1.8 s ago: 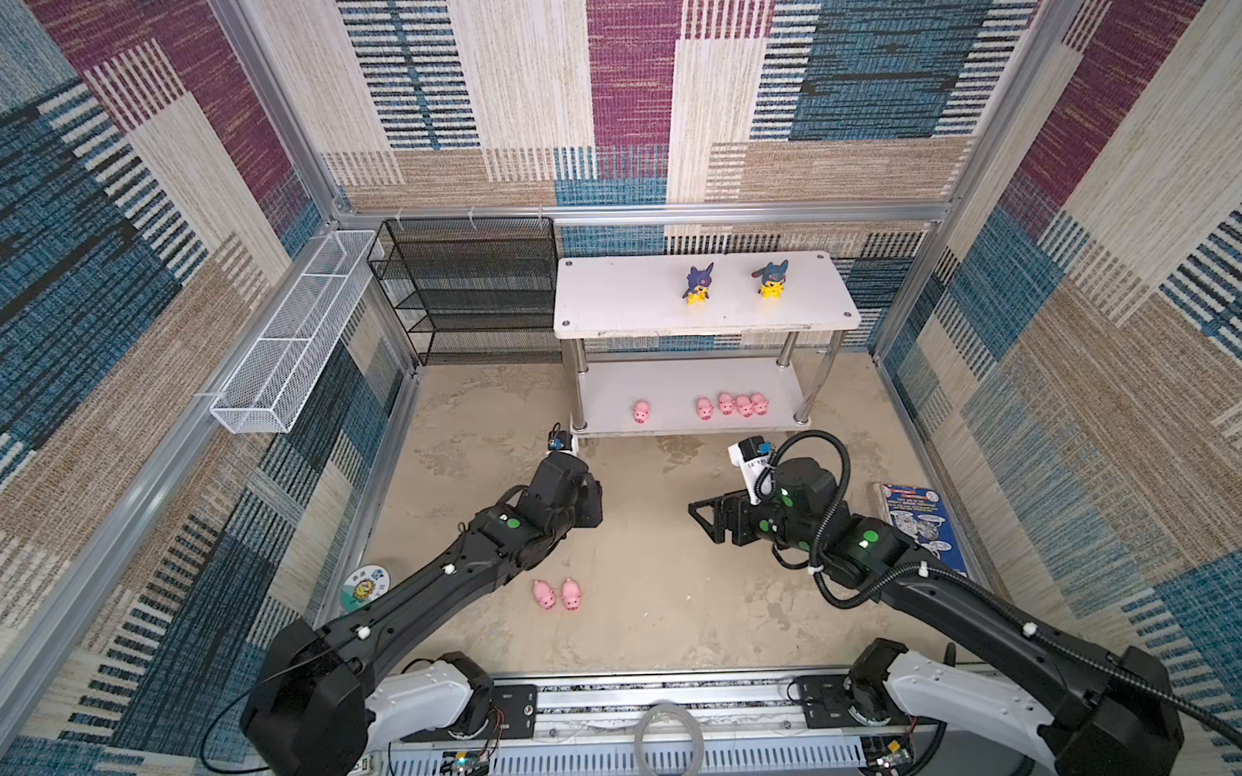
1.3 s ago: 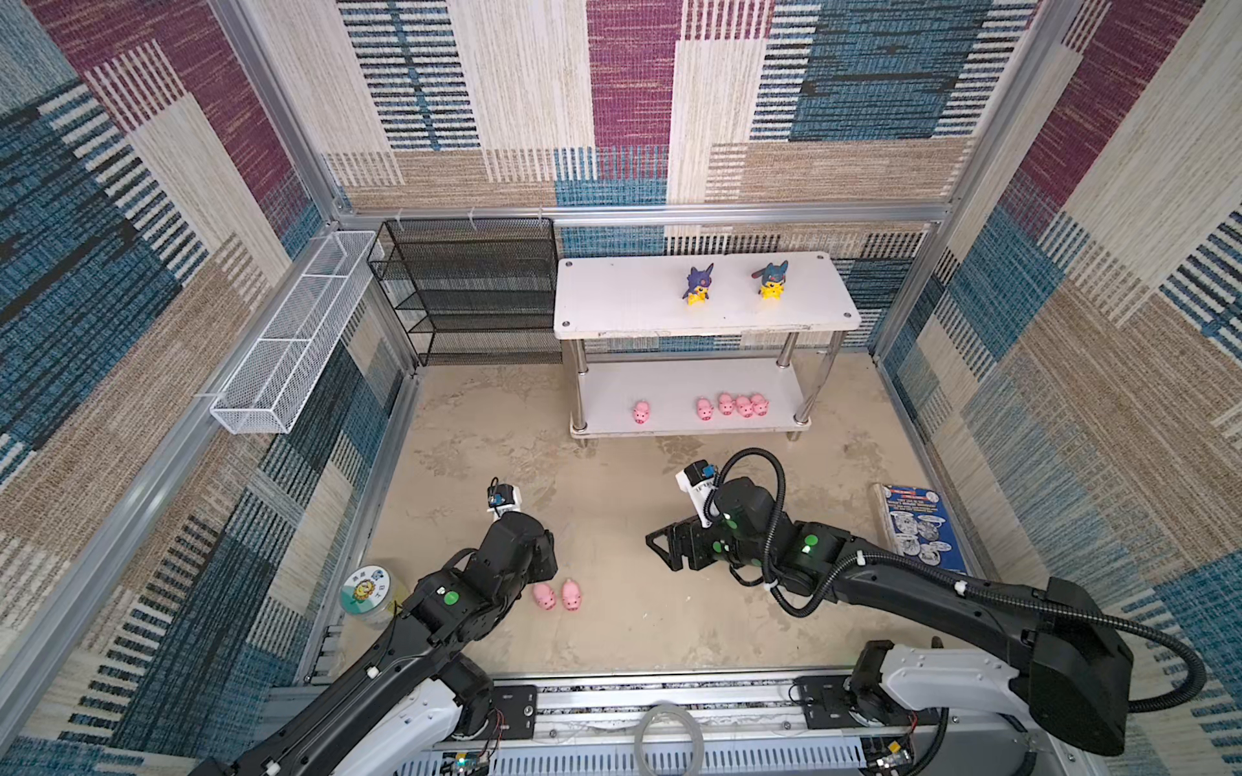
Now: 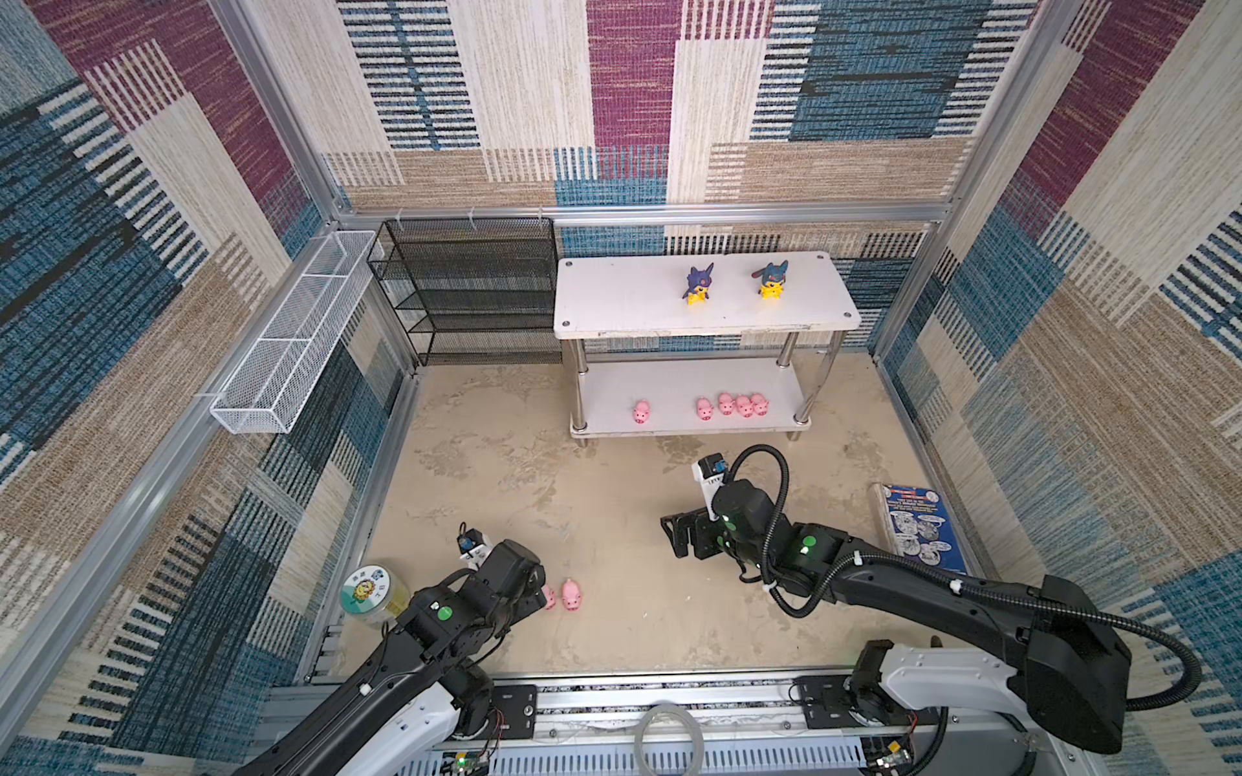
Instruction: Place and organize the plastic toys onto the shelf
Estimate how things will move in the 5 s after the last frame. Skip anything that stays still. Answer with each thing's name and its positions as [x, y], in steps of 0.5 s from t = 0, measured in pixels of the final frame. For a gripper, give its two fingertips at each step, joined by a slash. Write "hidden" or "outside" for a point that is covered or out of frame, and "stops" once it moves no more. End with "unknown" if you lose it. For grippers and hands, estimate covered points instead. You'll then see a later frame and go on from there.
robot's left gripper: [499, 606]/[535, 585] [508, 610]/[543, 591] [524, 605]/[555, 589] [536, 599]/[553, 592] [547, 564]/[563, 559] [605, 517]/[620, 515] [645, 505]/[660, 504] [670, 459]/[685, 460] [672, 431]/[687, 433] [669, 422]/[683, 422] [671, 417]/[687, 417]
robot's right gripper: [663, 522]/[708, 507] [671, 518]/[716, 506] [680, 514]/[725, 503] [684, 513]/[729, 503] [688, 510]/[733, 501] [708, 503]/[754, 498] [722, 507]/[770, 503] [731, 505]/[779, 503] stops

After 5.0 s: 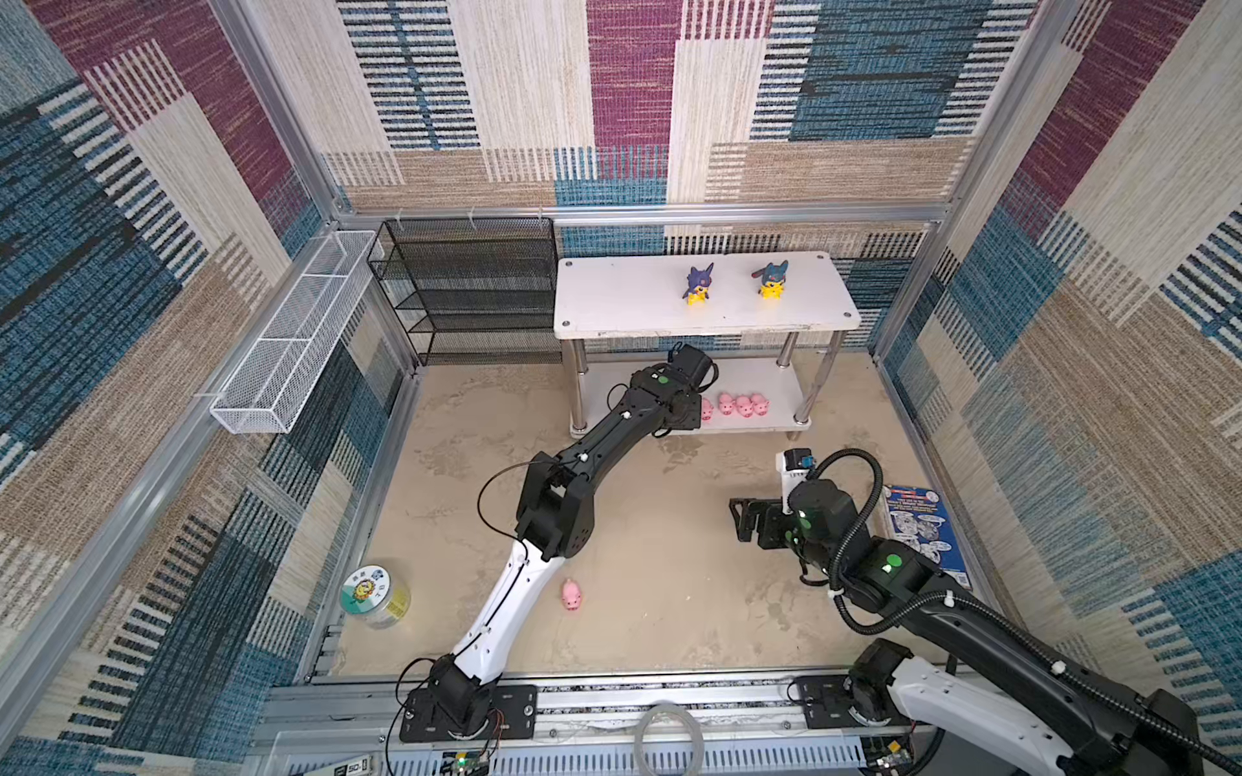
robot's left gripper: [671, 417]/[687, 417] [673, 415]/[692, 415] [676, 414]/[695, 414] [676, 414]/[699, 414] [669, 418]/[696, 418] [670, 421]/[701, 421] [667, 434]/[701, 436] [639, 458]/[677, 461] [550, 503]/[597, 504] [498, 571]/[546, 556] [497, 571]/[538, 547]
robot's right gripper: [731, 503]/[780, 502] [734, 502]/[783, 501] [736, 501]/[786, 501] [738, 500]/[787, 500] [739, 495]/[788, 497] [739, 498]/[788, 499] [740, 501]/[789, 503] [728, 511]/[775, 511] [673, 526]/[715, 517] [609, 560]/[645, 543] [566, 595]/[599, 573]

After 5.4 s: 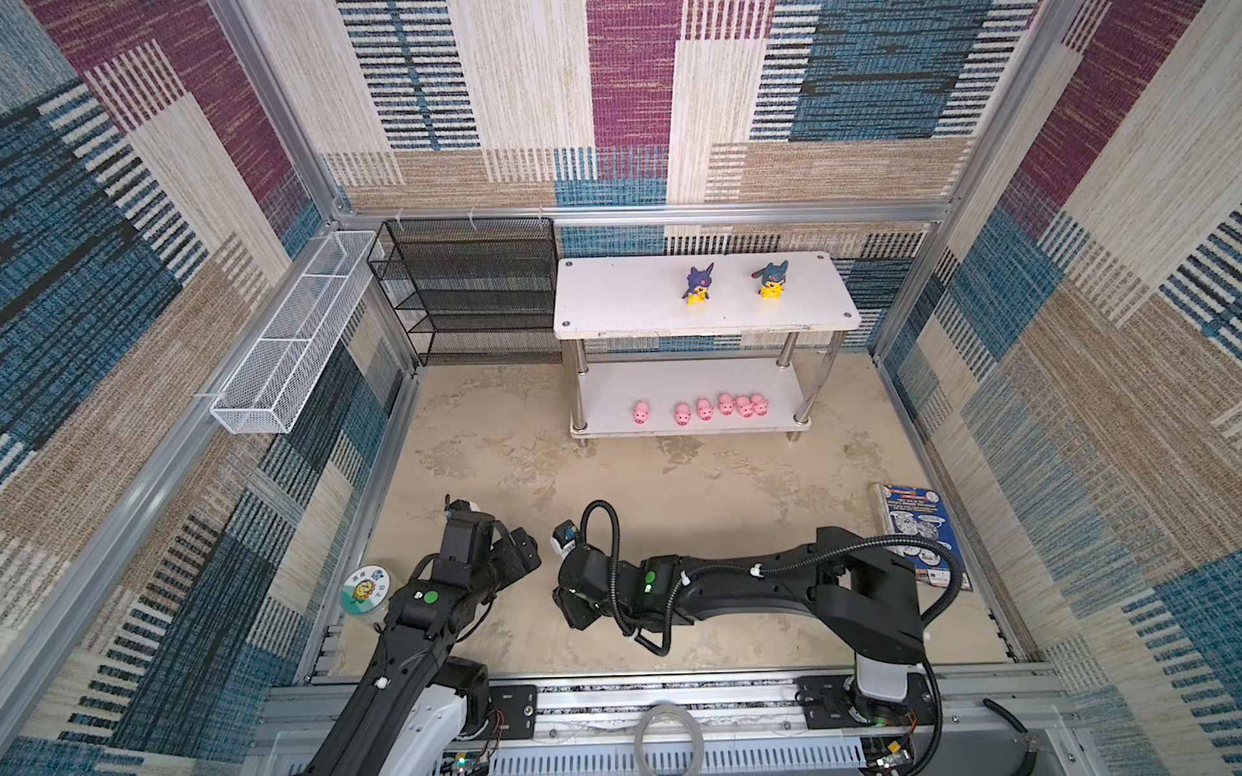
robot's left gripper: [493, 569]/[534, 543] [491, 568]/[532, 541] [493, 567]/[533, 541] [492, 569]/[533, 542] [493, 568]/[533, 541] [495, 559]/[535, 535] [512, 540]/[553, 520] [552, 506]/[594, 498] [564, 494]/[605, 490] stops
robot's right gripper: [555, 598]/[581, 579] [566, 608]/[592, 589] [570, 607]/[596, 587] [562, 604]/[584, 586] [565, 597]/[580, 586] [582, 580]/[596, 571] [610, 510]/[624, 503] [645, 441]/[659, 437] [652, 406]/[666, 403] stops

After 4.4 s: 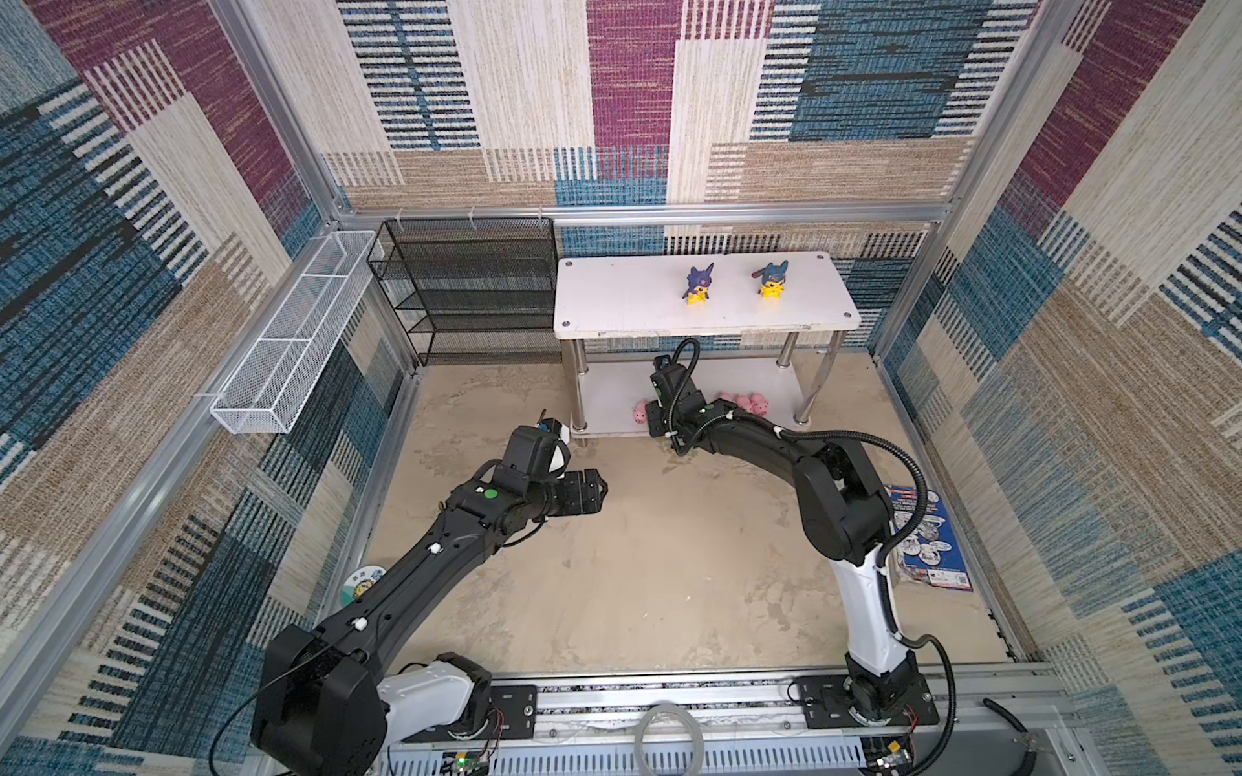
robot's left gripper: [565, 493]/[607, 489] [565, 494]/[607, 489] [564, 494]/[606, 490] [554, 494]/[597, 491] [529, 480]/[576, 481] [512, 479]/[563, 483] [490, 469]/[540, 470] [465, 459]/[514, 455] stops
robot's right gripper: [654, 411]/[668, 408] [649, 414]/[672, 409] [647, 408]/[675, 402] [656, 437]/[693, 428] [699, 471]/[745, 459] [742, 473]/[794, 470] [792, 458]/[844, 464] [811, 448]/[864, 456] [805, 454]/[856, 459] stops

